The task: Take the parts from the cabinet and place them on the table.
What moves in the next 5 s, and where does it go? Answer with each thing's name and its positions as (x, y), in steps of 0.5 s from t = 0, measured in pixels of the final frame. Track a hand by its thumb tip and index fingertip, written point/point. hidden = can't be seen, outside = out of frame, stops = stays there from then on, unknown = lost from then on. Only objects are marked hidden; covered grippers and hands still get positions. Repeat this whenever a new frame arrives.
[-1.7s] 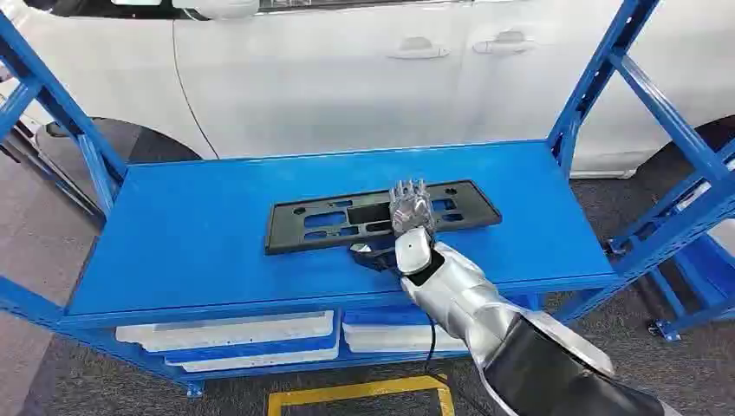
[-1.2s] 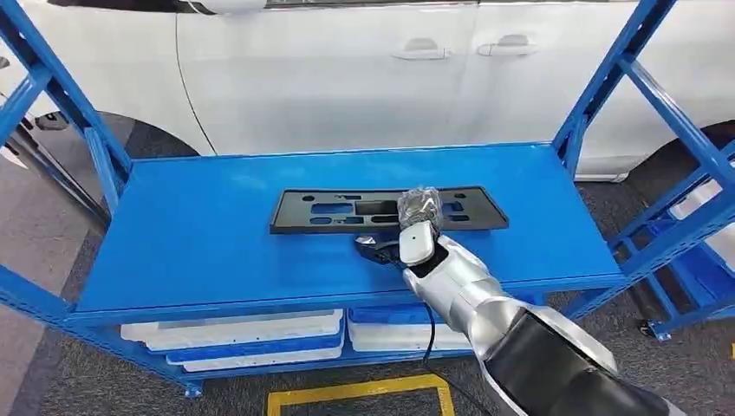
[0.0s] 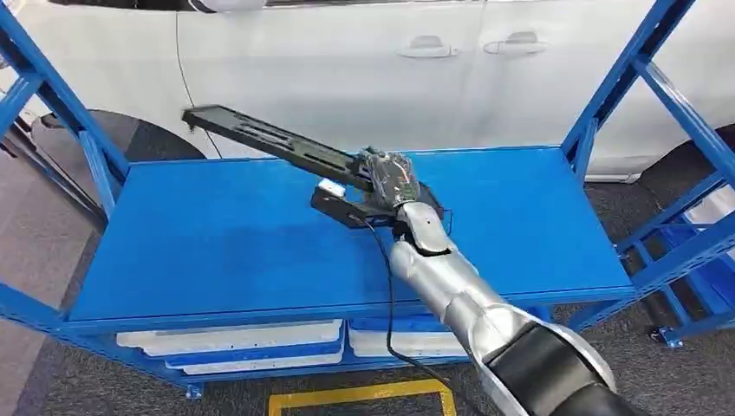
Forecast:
black plastic bracket with cutouts: (326, 163) (438, 168) (484, 192) (487, 230) (494, 252) (505, 247) (505, 248) (508, 255) (513, 268) (519, 280) (529, 295)
right robot hand: (363, 184)/(357, 162) (410, 204)/(392, 196) (425, 233)/(403, 229) (420, 269)/(397, 262) (430, 290)/(407, 280) (435, 294)/(410, 276) (430, 300)/(410, 282) (428, 308)/(413, 287) (433, 318)/(417, 294) (438, 328)/(420, 300) (447, 340)/(429, 306)

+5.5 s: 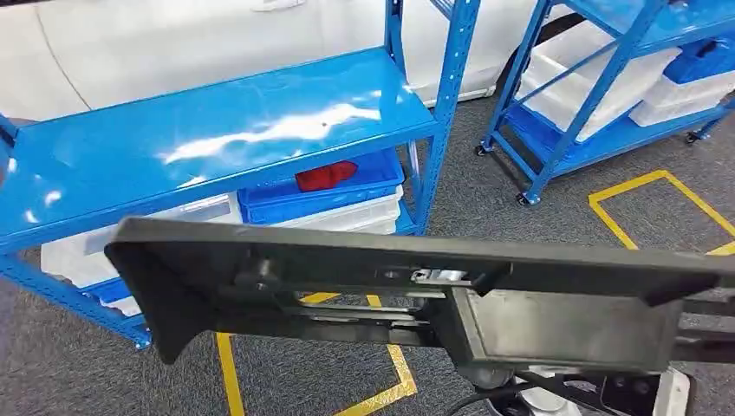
black plastic bracket with cutouts: (546, 315) (591, 347) (563, 395) (548, 369) (518, 329) (515, 328) (521, 335) (527, 334) (537, 319) (556, 306) (577, 293)
right robot hand: (462, 357)/(446, 311) (488, 379)/(482, 310) (485, 402)/(446, 345) (458, 392)/(420, 327) (433, 358)/(394, 305) (430, 354)/(390, 302) (433, 357)/(393, 304) (438, 357)/(398, 305) (440, 339)/(402, 293) (455, 318)/(417, 279) (473, 296)/(436, 265)

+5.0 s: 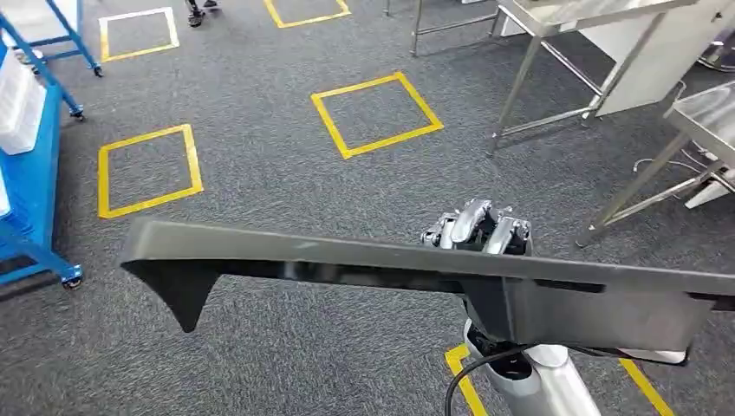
black plastic bracket with cutouts: (577, 293) (587, 291) (591, 277) (590, 279) (580, 274) (569, 267) (560, 267) (554, 274) (554, 278) (554, 282) (557, 287)
right robot hand: (473, 296)/(436, 265) (475, 293)/(441, 261) (474, 283)/(451, 251) (471, 283)/(450, 251) (465, 282)/(444, 249) (457, 280)/(436, 247) (451, 282)/(431, 249) (448, 286)/(428, 256) (447, 287)/(427, 257) (448, 290)/(428, 260) (448, 291)/(423, 262)

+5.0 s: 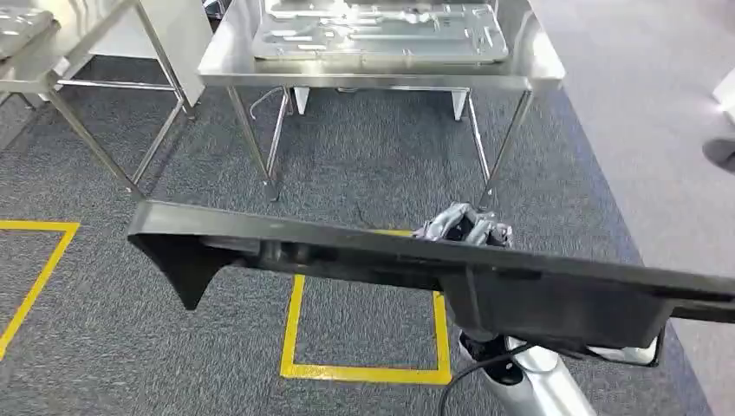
black plastic bracket with cutouts: (557, 287) (563, 295) (568, 289) (573, 282) (586, 285) (601, 290) (604, 268) (599, 249) (592, 241) (572, 217) (499, 183)
right robot hand: (448, 291)/(423, 262) (452, 292)/(425, 264) (460, 288)/(438, 258) (468, 285)/(451, 251) (485, 288)/(466, 251) (504, 292)/(482, 253) (511, 279)/(482, 248) (506, 268)/(475, 242) (499, 263)/(470, 236) (485, 245)/(458, 225) (517, 210)/(487, 138)

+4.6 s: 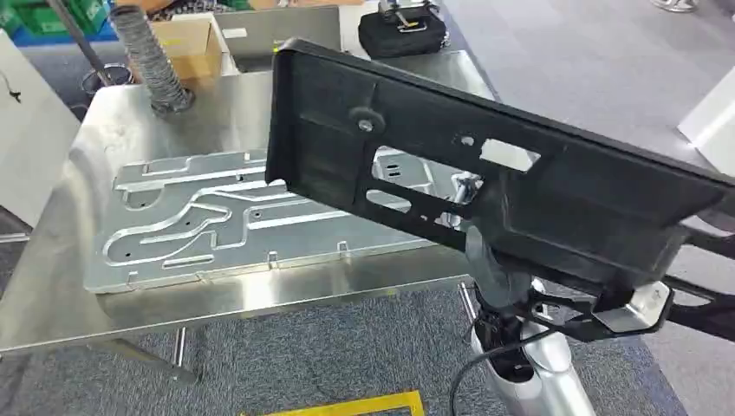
black plastic bracket with cutouts: (555, 200) (485, 179) (485, 162) (461, 171) (445, 175) (432, 178) (438, 161) (430, 164) (430, 186) (433, 211) (428, 208)
right robot hand: (472, 226)/(451, 208) (528, 205)/(496, 121) (512, 128)/(503, 96) (480, 146)/(469, 108) (464, 157)/(453, 104) (452, 158)/(443, 94) (461, 144)/(453, 86) (460, 151)/(441, 108) (460, 124)/(442, 72) (461, 86)/(447, 20) (532, 157)/(536, 96)

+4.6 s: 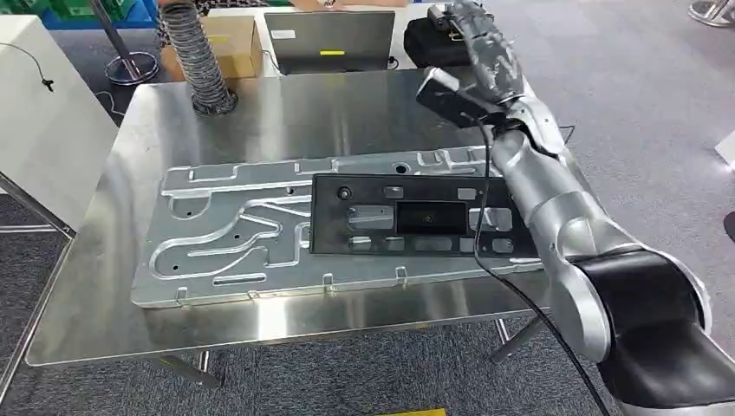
black plastic bracket with cutouts: (434, 216) (427, 206) (419, 196) (417, 179) (409, 152) (394, 122) (393, 99) (377, 76) (380, 61) (383, 46) (385, 37)
right robot hand: (462, 78)/(448, 9) (549, 176)/(557, 118) (637, 274)/(667, 227) (694, 332)/(727, 298) (702, 330)/(719, 307) outside outside outside outside outside outside

